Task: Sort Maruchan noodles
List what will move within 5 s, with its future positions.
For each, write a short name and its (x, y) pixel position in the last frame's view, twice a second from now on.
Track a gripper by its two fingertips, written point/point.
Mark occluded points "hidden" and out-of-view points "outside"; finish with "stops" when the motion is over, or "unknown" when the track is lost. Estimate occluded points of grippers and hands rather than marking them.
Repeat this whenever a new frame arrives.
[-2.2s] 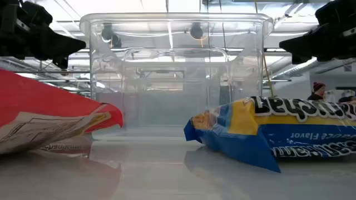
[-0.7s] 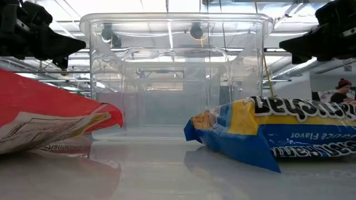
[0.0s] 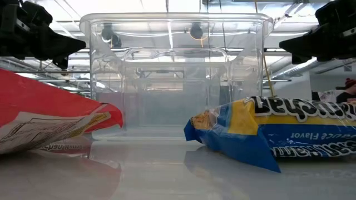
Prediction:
robot's left gripper: (84, 45)/(84, 45) (84, 45)/(84, 45) (84, 45)/(84, 45) (84, 45)/(84, 45) (84, 45)/(84, 45) (84, 45)/(84, 45) (84, 44)/(84, 44) (85, 40)/(85, 40) (89, 17)/(89, 17) outside outside
robot's right gripper: (282, 46)/(282, 46) (282, 46)/(282, 46) (282, 46)/(282, 46) (282, 46)/(282, 46) (279, 46)/(279, 46) (270, 4)/(270, 4) outside (273, 44)/(273, 44) (309, 85)/(308, 85) (336, 99)/(331, 99) outside/(347, 120)

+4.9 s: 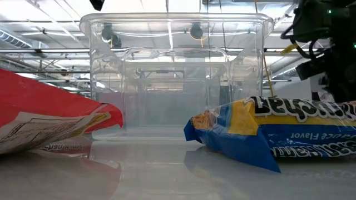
red Maruchan noodle packet: hidden hidden hidden hidden (285, 94) (252, 71) (239, 37) (231, 17) (218, 10) (204, 9) (199, 11)
robot's left gripper: outside outside outside outside outside outside outside outside outside outside (180, 6)/outside
robot's right gripper: outside/(346, 117) (351, 137)/(339, 133) (343, 135)/(339, 134) (331, 127)/(331, 127) (290, 84)/(290, 84) (258, 48)/(258, 48) (247, 10)/(247, 10) outside outside outside outside

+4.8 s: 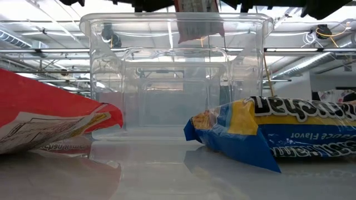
red Maruchan noodle packet: (199, 11) (199, 11) (199, 12) (198, 12) (189, 11) (173, 12) (163, 22) (161, 44) (160, 70) (159, 90) (159, 101)
robot's left gripper: (176, 2)/outside (184, 6)/outside (186, 4)/(188, 2) (186, 5)/(188, 3) (177, 2)/(179, 1) (165, 2)/(169, 2) (157, 9)/(161, 9) (161, 44)/(165, 45) (163, 64)/(167, 66) (160, 72)/(164, 74) (155, 76)/(162, 78)
robot's right gripper: outside outside outside outside outside/(235, 8) (236, 10)/(240, 17) (238, 14)/(243, 17) (238, 14)/(243, 17) (238, 18)/(243, 20) (238, 17)/(243, 20) (238, 4)/(241, 11)

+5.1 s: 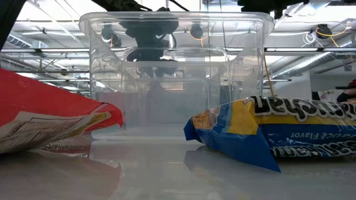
red Maruchan noodle packet: (159, 103) (160, 106) (160, 106) (160, 106) (160, 106) (160, 106) (161, 106) (161, 107) (163, 108) stops
robot's left gripper: (154, 76)/(162, 79) (161, 73)/(170, 74) (151, 71)/(159, 73) (154, 85)/(157, 87) (160, 90)/(163, 90) (151, 70)/(153, 70) (147, 84)/(149, 84) (151, 96)/(154, 97) (182, 85)/(184, 84) (165, 87)/(168, 87) (160, 92)/(163, 92)
robot's right gripper: (238, 3)/(241, 9) (240, 1)/(244, 8) outside/(243, 7) outside/(244, 3) outside/(244, 5) outside/(244, 5) outside/(244, 3) outside/(245, 4) outside/(246, 3) outside/(246, 6) (243, 1)/(246, 7)

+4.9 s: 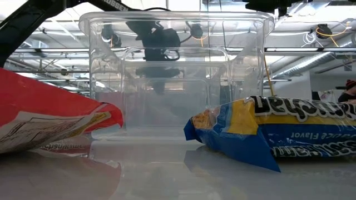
red Maruchan noodle packet: hidden hidden hidden hidden hidden hidden hidden hidden (269, 96) (259, 86) (249, 84)
robot's left gripper: (159, 94)/(162, 94) (165, 51)/(168, 51) (156, 45)/(157, 44) (136, 53)/(137, 51) (133, 54)/(133, 52) (134, 52)/(134, 50) (135, 50)/(135, 48) (139, 42)/(139, 40) (150, 32)/(151, 30) (175, 42)/(178, 40) (187, 35)/(189, 32)
robot's right gripper: outside/(246, 6) (245, 23)/(248, 27) (256, 68)/(260, 68) (270, 110)/(266, 103) (270, 120)/(266, 111) (271, 124)/(270, 122) (256, 109)/(256, 109) (253, 83)/(253, 83) (254, 78)/(254, 78) (249, 66)/(249, 66) (243, 40)/(243, 40)

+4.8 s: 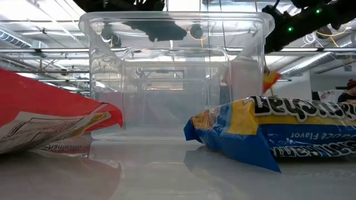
red Maruchan noodle packet: (251, 79) (247, 90) (244, 99) hidden hidden hidden hidden (246, 87) (234, 64) (228, 41) (221, 39)
robot's left gripper: (183, 37)/(186, 34) (196, 37)/(199, 33) (182, 58)/(185, 54) (182, 55)/(186, 51) (182, 56)/(185, 52) (183, 55)/(186, 51) (185, 53)/(188, 49) (190, 47)/(192, 41) (201, 23)/(204, 17) (201, 17)/(209, 10) (206, 32)/(215, 29)
robot's right gripper: (246, 53)/(246, 53) (241, 32)/(241, 32) (245, 68)/(245, 68) (257, 105)/(259, 105) (256, 129)/(258, 125) (253, 125)/(253, 125) (248, 96)/(248, 96) (248, 72)/(248, 72) (242, 42)/(242, 42) (236, 24)/(236, 24) (228, 20)/(228, 20)

